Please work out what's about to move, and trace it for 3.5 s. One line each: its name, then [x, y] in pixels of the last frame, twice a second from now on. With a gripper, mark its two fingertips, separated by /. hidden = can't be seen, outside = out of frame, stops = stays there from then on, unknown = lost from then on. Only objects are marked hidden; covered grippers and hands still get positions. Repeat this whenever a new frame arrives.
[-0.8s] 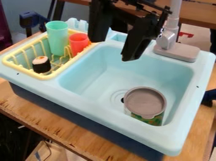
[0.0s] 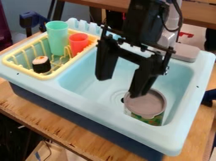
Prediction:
green and orange patterned can: [144, 111] [144, 111] [145, 111] [150, 108] [152, 101] [153, 93] [155, 92] [158, 94]
black robot gripper: [104, 79]/[136, 96] [109, 96]/[142, 113] [119, 106]/[151, 124] [126, 109]/[157, 126] [129, 96]/[158, 113] [131, 80]/[158, 97] [129, 73]/[156, 91] [125, 68]/[154, 87]

